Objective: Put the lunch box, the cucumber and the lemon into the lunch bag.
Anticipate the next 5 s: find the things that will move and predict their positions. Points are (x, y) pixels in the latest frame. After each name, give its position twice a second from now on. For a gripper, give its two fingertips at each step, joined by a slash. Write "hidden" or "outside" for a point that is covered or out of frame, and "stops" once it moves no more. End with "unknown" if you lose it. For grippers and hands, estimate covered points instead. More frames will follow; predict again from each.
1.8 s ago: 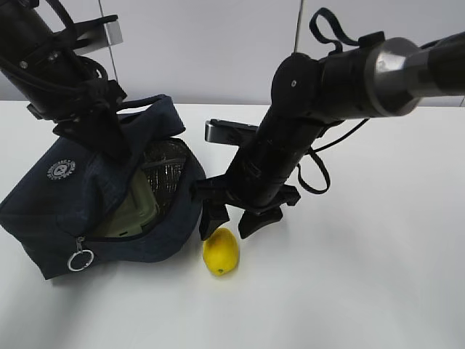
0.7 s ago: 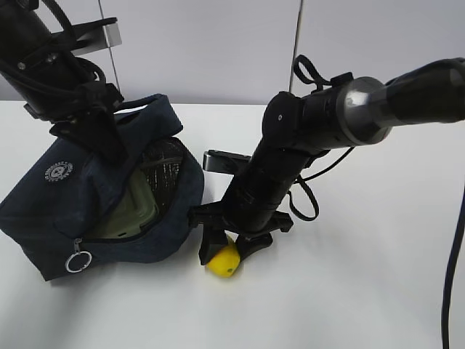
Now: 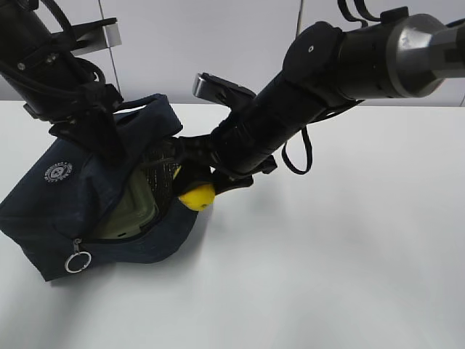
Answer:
navy lunch bag: (103, 192) (103, 192) (103, 192) (103, 192) (103, 192) (103, 192) (103, 192) (103, 192) (98, 191) (134, 177) (165, 163)
yellow lemon: (195, 189) (182, 184) (169, 180) (161, 177) (160, 175) (160, 174) (159, 173) (159, 173) (150, 166) (170, 144) (180, 141)
green lunch box: (120, 205) (120, 205) (120, 205) (120, 205) (120, 205) (120, 205) (120, 205) (120, 205) (114, 209) (139, 190) (165, 176)
robot's left gripper: (121, 162)/(121, 162) (121, 162)/(121, 162) (121, 162)/(121, 162) (121, 162)/(121, 162) (121, 162)/(121, 162) (121, 162)/(121, 162) (121, 162)/(121, 162) (121, 162)/(121, 162) (120, 162)/(121, 162) (131, 152)/(132, 152) (155, 124)/(155, 123)
robot's right gripper: (178, 188)/(202, 190) (150, 169)/(171, 176) (145, 171)/(168, 178) (142, 170)/(168, 179) (150, 171)/(177, 179) (183, 180)/(210, 185) (182, 187)/(207, 195) (176, 201)/(195, 210) (173, 198)/(174, 198) (193, 159)/(194, 160) (216, 131)/(216, 131)

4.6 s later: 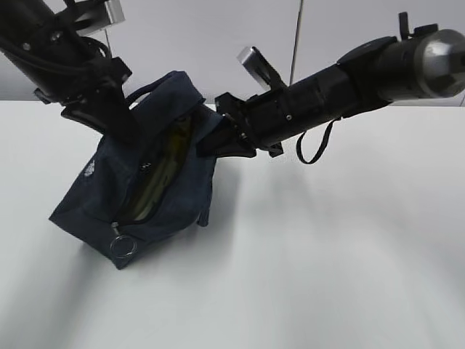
navy lunch bag: (142, 174) (171, 160) (214, 157) (239, 160) (249, 160) (257, 165) (259, 170) (258, 173) stops
green lunch box: (145, 185) (171, 173) (217, 164) (246, 167) (255, 167) (258, 172) (259, 175) hidden hidden (257, 180) (257, 180)
robot's left gripper: (135, 142)/(136, 142) (160, 120)/(161, 120) (196, 121)/(197, 121) (236, 136)/(237, 136) (238, 144)/(238, 143) (238, 155)/(239, 155) (235, 166)/(236, 166) (233, 171)/(233, 171) (229, 172)/(234, 171) (217, 177)/(235, 176) (200, 180)/(218, 180)
robot's right gripper: (202, 151)/(202, 151) (222, 127)/(222, 127) (264, 108)/(265, 108) (289, 111)/(290, 111) (297, 111)/(297, 111) (297, 114)/(297, 114) (298, 115)/(298, 115) (297, 119)/(297, 119) (286, 116)/(300, 119) (278, 112)/(295, 116) (272, 91)/(289, 96)

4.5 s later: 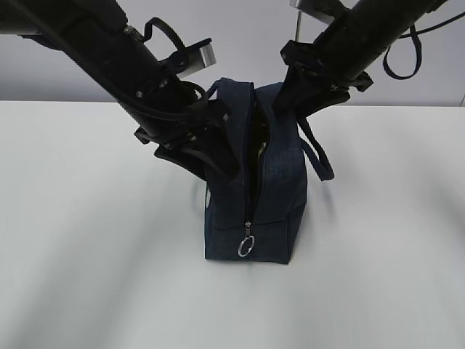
robot's left gripper: (217, 177)/(235, 176) (199, 180)/(218, 180) (183, 148)/(202, 150) (178, 98)/(198, 101) (169, 39)/(190, 42) (131, 32)/(151, 38) (69, 70)/(89, 79) (44, 89)/(64, 99) (45, 94)/(63, 104) (48, 100)/(67, 108) (50, 100)/(68, 108)
robot's right gripper: (277, 112)/(294, 116) (272, 89)/(289, 94) (275, 27)/(292, 33) outside outside outside (448, 20)/outside outside (397, 45)/(420, 45) outside (275, 44)/(298, 23)

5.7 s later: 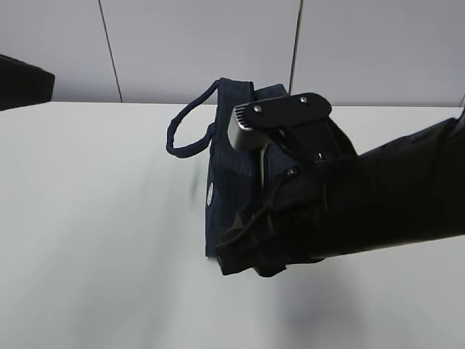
robot's left gripper: (24, 76)/(43, 84) (4, 69)/(22, 78) (5, 78)/(23, 87) (7, 78)/(24, 86) (7, 78)/(25, 86) (7, 84)/(25, 92) (7, 86)/(25, 94) (7, 92)/(25, 101) stops
robot's right gripper: (226, 244)/(252, 232) (206, 255)/(240, 246) (212, 261)/(246, 261) (234, 242)/(266, 247) (230, 248)/(260, 253) (228, 245)/(255, 251) (234, 247)/(249, 251) (244, 256)/(245, 257) (252, 272)/(252, 272) (261, 261)/(261, 261) (267, 241)/(267, 241)

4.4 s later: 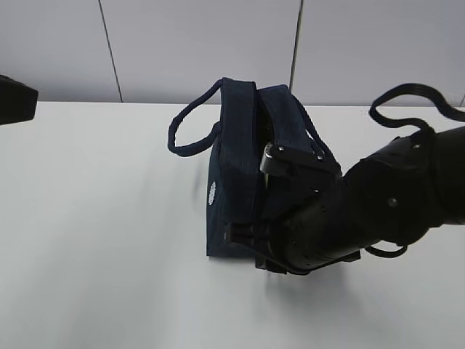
robot's left gripper: (8, 93)/(24, 102) (8, 93)/(24, 102) (8, 93)/(24, 102) (8, 95)/(25, 104) (12, 105)/(28, 113) (92, 152)/(107, 156) (184, 163)/(199, 168) (208, 166)/(226, 175) (225, 163)/(243, 172) (244, 173)/(258, 179) (251, 174)/(251, 174)
robot's right gripper: (259, 263)/(259, 263) (266, 244)/(266, 244) (267, 227)/(267, 227) (262, 179)/(262, 179) (270, 147)/(270, 147) (271, 147)/(271, 147) (271, 146)/(271, 146) (271, 146)/(271, 146) (271, 146)/(271, 146) (267, 139)/(267, 139) (267, 139)/(267, 139)

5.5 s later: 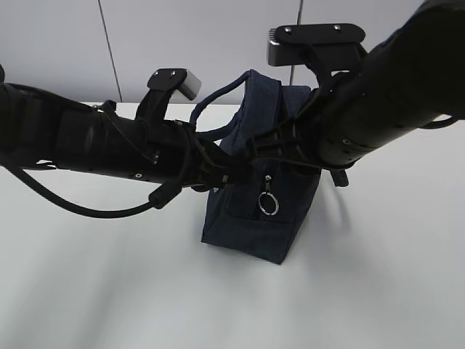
robot's left gripper: (251, 174)/(251, 174) (251, 174)/(251, 174) (251, 175)/(251, 175) (251, 175)/(251, 175) (250, 177)/(250, 178) (250, 178)/(250, 178) (249, 177)/(250, 178) (249, 177)/(250, 178) (250, 178)/(250, 178) (251, 189)/(251, 189) (247, 209)/(247, 210)
robot's right gripper: (283, 164)/(293, 163) (266, 200)/(296, 195) (259, 207)/(287, 201) (265, 202)/(292, 197) (240, 222)/(266, 218) (245, 210)/(266, 209) (260, 205)/(270, 205) (266, 206)/(266, 206) (270, 179)/(270, 179) (262, 150)/(262, 150) (260, 144)/(260, 144)

